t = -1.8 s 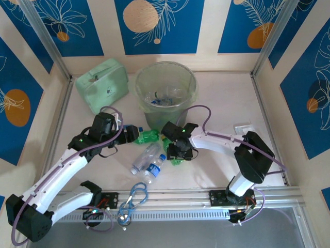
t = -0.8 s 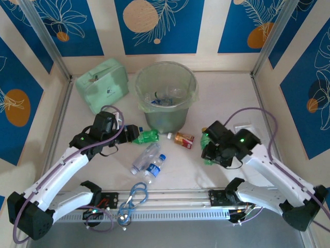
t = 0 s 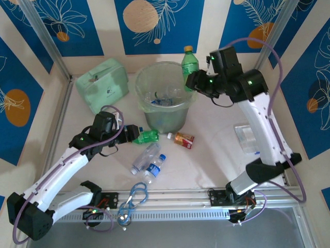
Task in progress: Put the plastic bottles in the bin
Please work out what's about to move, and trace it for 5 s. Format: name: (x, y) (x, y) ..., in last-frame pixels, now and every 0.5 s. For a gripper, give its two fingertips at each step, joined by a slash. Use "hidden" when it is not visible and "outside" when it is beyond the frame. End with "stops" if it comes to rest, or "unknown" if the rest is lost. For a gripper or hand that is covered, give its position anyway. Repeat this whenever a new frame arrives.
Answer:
green bottle with yellow cap: (190, 70) (180, 83) (174, 88) stops
red and gold label bottle: (181, 139) (181, 139) (181, 139) (181, 139) (181, 139) (181, 141) (180, 144) (181, 144) (183, 144) (177, 143) (165, 140)
robot's left gripper: (124, 134)/(137, 131) (123, 134)/(136, 130) (123, 132)/(136, 128) (122, 130)/(135, 125) (122, 131)/(134, 126) (122, 132)/(134, 127) (122, 132)/(134, 126) (122, 132)/(134, 126) (122, 132)/(134, 126) (121, 129)/(134, 124) (139, 120)/(146, 116)
robot's right gripper: (190, 84)/(199, 87) (182, 77)/(197, 83) (189, 106)/(206, 111) (189, 134)/(204, 141) (189, 128)/(201, 136) (183, 130)/(193, 137) (178, 144)/(191, 150) (175, 148)/(191, 152) (179, 150)/(190, 152) (180, 151)/(190, 153) (162, 151)/(171, 149)

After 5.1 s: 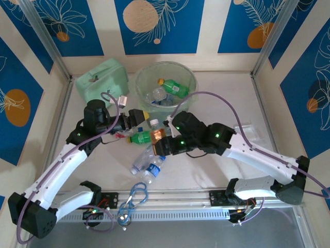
red and gold label bottle: (158, 138) (150, 138) (150, 138) (150, 111) (150, 84) (156, 82) (167, 96) (174, 104) stops
robot's left gripper: (142, 120)/(148, 116) (146, 122)/(150, 120) (146, 123)/(150, 122) (145, 122)/(148, 121) (138, 72)/(140, 70) (142, 65)/(145, 63) (144, 70)/(153, 63) (120, 78)/(132, 73) (108, 136)/(118, 126) (111, 140)/(118, 127) (112, 137)/(118, 123)
robot's right gripper: (157, 149)/(166, 147) (150, 150)/(159, 147) (150, 151)/(159, 148) (148, 150)/(163, 144) (173, 131)/(190, 127) (177, 134)/(195, 132) (178, 132)/(195, 131) (175, 135)/(192, 133) (166, 140)/(183, 137) (157, 148)/(175, 143) (154, 150)/(171, 144)

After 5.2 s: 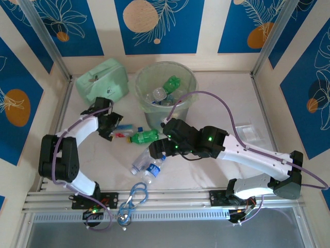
clear bottle with blue and red label: (126, 131) (126, 128) (125, 130) (123, 125) (121, 115) (126, 111) (129, 110) (132, 123) (137, 142) (128, 140) (126, 138)
green bottle with yellow cap: (144, 137) (144, 137) (145, 141) (144, 141) (141, 139) (142, 139) (142, 139) (142, 139) (132, 129) (130, 119) (131, 117)
robot's left gripper: (114, 136)/(121, 122) (115, 133)/(123, 122) (115, 131)/(122, 123) (112, 123)/(117, 117) (112, 108)/(116, 101) (121, 98)/(124, 92) (125, 99)/(128, 94) (126, 99)/(129, 90) (118, 98)/(126, 87) (114, 135)/(124, 124) (112, 142)/(122, 131)
robot's right gripper: (153, 149)/(171, 144) (153, 149)/(171, 144) (155, 147)/(171, 143) (154, 144)/(169, 139) (143, 130)/(160, 127) (126, 114)/(145, 108) (123, 117)/(140, 108) (125, 116)/(137, 109) (133, 109)/(142, 104) (139, 149)/(155, 140) (148, 156)/(163, 153)

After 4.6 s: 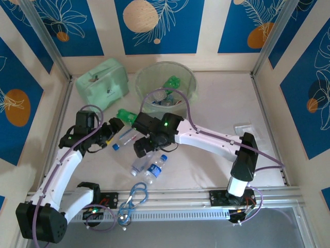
clear bottle with blue label: (155, 170) (155, 170) (155, 170) (159, 171) (151, 159) (159, 110) (162, 88) (153, 95) stops
robot's left gripper: (113, 137)/(123, 126) (111, 142)/(122, 131) (110, 142)/(121, 131) (110, 142)/(122, 132) (108, 142)/(121, 131) (106, 124)/(119, 114) (109, 118)/(121, 107) (113, 117)/(125, 107) (118, 117)/(129, 107) (124, 118)/(134, 110) (124, 120)/(131, 114)
robot's right gripper: (142, 151)/(158, 143) (151, 160)/(167, 158) (150, 168)/(167, 168) (155, 171)/(166, 172) (149, 167)/(159, 165) (150, 101)/(161, 101) (164, 75)/(174, 77) (158, 76)/(174, 80) (158, 89)/(176, 90) (165, 97)/(182, 99) (171, 96)/(188, 98)

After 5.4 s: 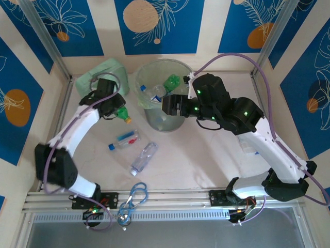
green bottle with yellow cap: (119, 110) (114, 102) (126, 101) (130, 99) (142, 90) (161, 78) (170, 91) stops
robot's left gripper: (113, 109)/(121, 102) (109, 99)/(118, 94) (126, 98)/(131, 92) (129, 99)/(133, 93) (116, 99)/(128, 88) (107, 130)/(122, 120) (110, 146)/(123, 133) (113, 149)/(122, 133) (119, 150)/(127, 134) (120, 146)/(129, 130) (113, 139)/(124, 125)
robot's right gripper: (165, 103)/(181, 102) (148, 112)/(165, 108) (130, 122)/(143, 117) (133, 121)/(140, 118) (147, 103)/(153, 102) (163, 88)/(169, 90) (156, 86)/(172, 89) (152, 96)/(170, 96) (152, 109)/(170, 107) (152, 109)/(170, 107) (152, 111)/(170, 109)

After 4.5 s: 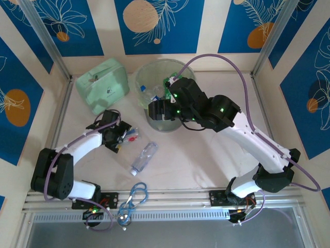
clear bottle with blue and red label: (125, 137) (125, 136) (125, 135) (126, 136) (129, 141) (131, 148) (131, 147) (130, 145) (123, 124) (121, 84) (146, 68)
robot's left gripper: (120, 146)/(129, 130) (113, 139)/(124, 125) (105, 139)/(117, 127) (112, 130)/(127, 122) (123, 136)/(138, 131) (124, 145)/(140, 144) (122, 149)/(137, 149) (123, 151)/(133, 151) (120, 142)/(129, 142) (108, 87)/(120, 88) (138, 74)/(148, 75)
robot's right gripper: (152, 109)/(170, 107) (152, 111)/(170, 109) (151, 115)/(169, 112) (149, 118)/(167, 116) (151, 117)/(169, 115) (157, 115)/(175, 114) (157, 116)/(175, 115) (159, 115)/(176, 116) (161, 113)/(178, 114) (175, 107)/(191, 109) (182, 118)/(198, 121)

